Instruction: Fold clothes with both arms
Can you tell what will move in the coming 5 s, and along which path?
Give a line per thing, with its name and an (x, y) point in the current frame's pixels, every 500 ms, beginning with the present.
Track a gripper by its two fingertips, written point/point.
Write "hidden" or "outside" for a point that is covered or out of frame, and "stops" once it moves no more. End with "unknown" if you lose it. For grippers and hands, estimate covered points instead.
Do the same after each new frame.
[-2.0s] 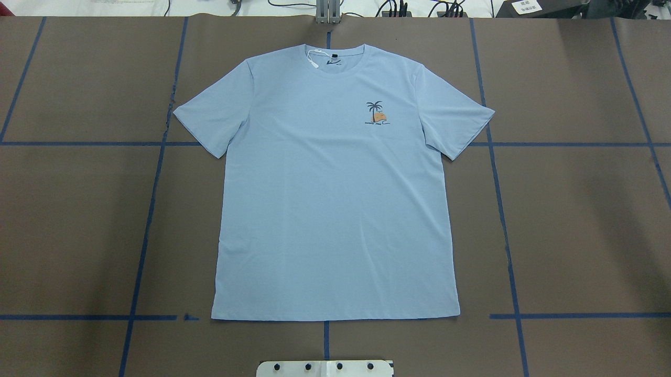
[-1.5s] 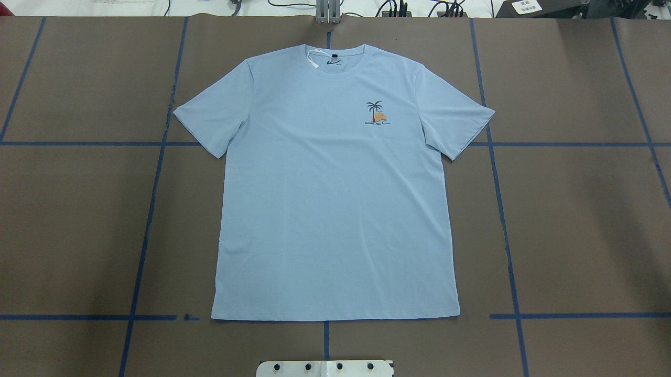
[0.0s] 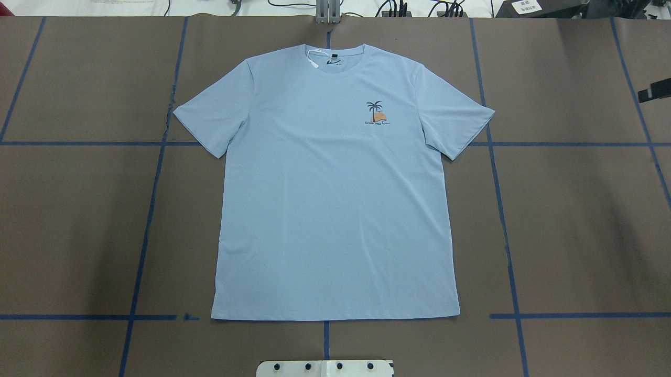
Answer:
robot's right gripper: (607, 91)/(643, 89) (524, 93)/(551, 94) (487, 103)/(508, 103) (482, 107)/(500, 107) (483, 109)/(495, 108) (479, 102)/(479, 102) (455, 91)/(455, 91) (414, 91)/(414, 91) (399, 95)/(399, 95) (397, 98)/(397, 98) (384, 91)/(395, 93)

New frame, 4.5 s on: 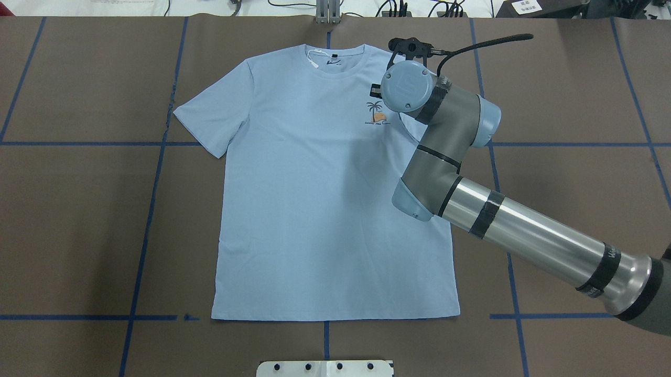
robot's left gripper: outside outside outside (1, 57)/(36, 67) (109, 76)/(133, 76) (161, 101)/(183, 99) (169, 107)/(187, 105) (172, 109)/(189, 108) (175, 110)/(189, 109) (187, 106)/(188, 106) (220, 102)/(221, 102)
robot's right gripper: (397, 97)/(397, 97) (384, 92)/(395, 93) (381, 58)/(417, 61) (460, 38)/(499, 36) (532, 37)/(571, 31) (542, 37)/(580, 31) stops

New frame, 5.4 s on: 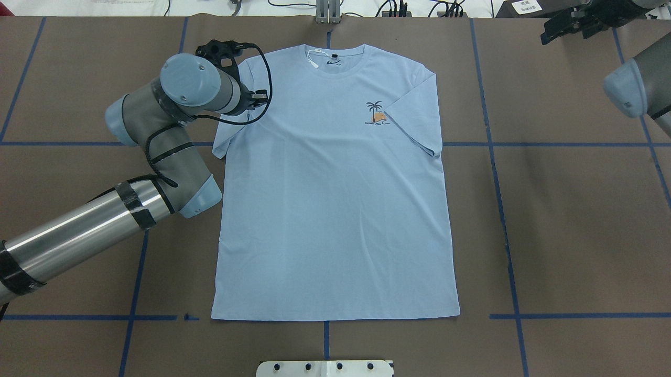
robot's left gripper: (251, 106)/(252, 106) (267, 106)/(267, 105) (270, 105)/(271, 105) (273, 106)/(273, 106) (264, 108)/(283, 105) (241, 118)/(276, 116) (211, 160)/(248, 159) (197, 238)/(230, 233) (202, 299)/(230, 291) (205, 310)/(229, 304) (211, 310)/(230, 305)
robot's right gripper: (543, 39)/(581, 33) (542, 40)/(581, 34) (542, 40)/(580, 34) (540, 41)/(578, 35) (524, 51)/(562, 46) (473, 99)/(512, 102) (457, 188)/(497, 199) (445, 251)/(484, 267) (442, 259)/(480, 276) stops

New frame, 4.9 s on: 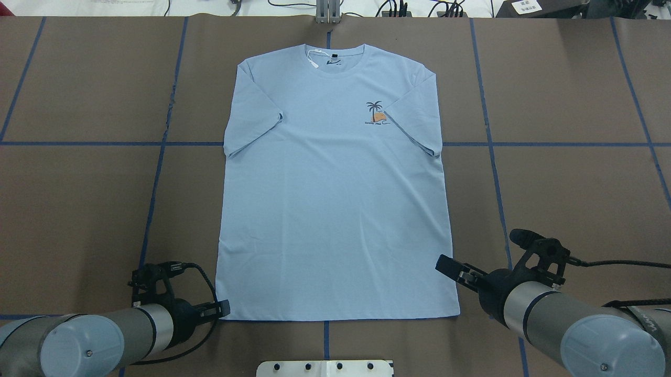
robot's left gripper: (209, 310)/(230, 305) (218, 309)/(235, 305) (227, 308)/(230, 308) (230, 306)/(230, 306) (229, 297)/(230, 297) (228, 294)/(229, 294) (228, 294)/(228, 294) (227, 294)/(227, 294) (227, 295)/(228, 294) (204, 308)/(205, 308) (182, 334)/(182, 334)
robot's right gripper: (441, 259)/(479, 277) (441, 259)/(479, 277) (440, 260)/(479, 277) (443, 275)/(476, 291) (448, 296)/(476, 309) (451, 304)/(473, 314) (444, 306)/(465, 316) (446, 306)/(459, 312) (454, 306)/(454, 306) (475, 323)/(476, 324) (490, 313)/(491, 314)

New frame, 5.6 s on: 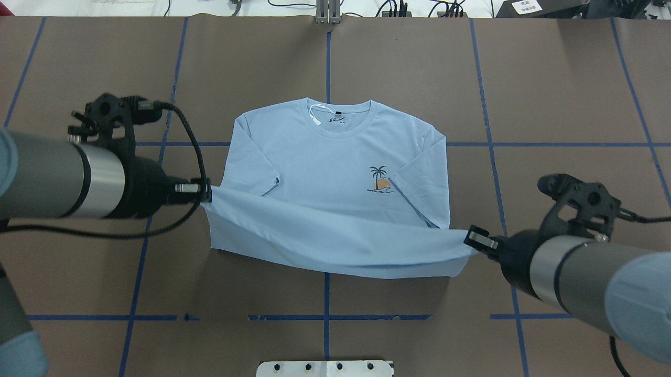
light blue T-shirt: (335, 191) (335, 183) (334, 176) (333, 171) (333, 169) (333, 169) (333, 169) (333, 169) (333, 169) (332, 169) (325, 169)
robot's left gripper: (209, 199)/(209, 199) (202, 126)/(202, 126) (226, 106)/(227, 106) (237, 99)/(237, 99) (242, 99)/(242, 98) (230, 99)/(248, 100) (204, 138)/(240, 141) (204, 188)/(235, 189) (203, 200)/(229, 201) (213, 211)/(231, 212) (221, 211)/(221, 211)
robot's right gripper: (480, 245)/(481, 246) (455, 165)/(456, 166) (453, 122)/(453, 123) (440, 117)/(441, 117) (443, 121)/(443, 121) (432, 117)/(450, 122) (418, 108)/(456, 115) stops

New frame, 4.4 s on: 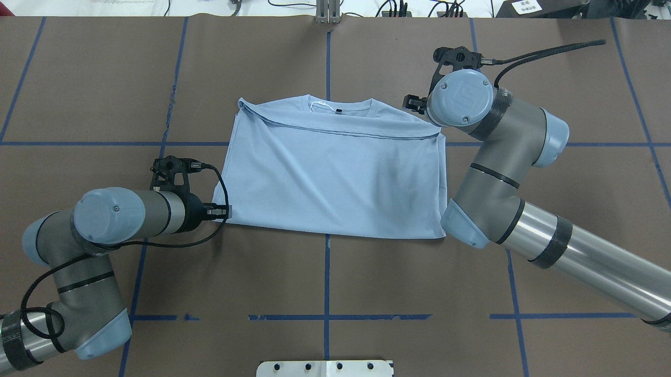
light blue T-shirt: (333, 169) (327, 169) (321, 169) (303, 159) (275, 141) (258, 130) stops
robot's left gripper: (211, 209)/(230, 210) (222, 211)/(223, 212) (204, 202)/(205, 202) (169, 131)/(170, 131) (172, 66)/(173, 67) (168, 54)/(178, 58) (153, 56)/(188, 67) (151, 58)/(186, 68) stops
robot's right gripper: (416, 107)/(455, 115) (417, 107)/(455, 115) (417, 108)/(455, 115) (415, 108)/(453, 115) (411, 106)/(449, 113) (388, 108)/(425, 121) (341, 118)/(370, 130) (326, 132)/(349, 140) (330, 145)/(350, 150) (334, 148)/(349, 152) (340, 149)/(341, 150)

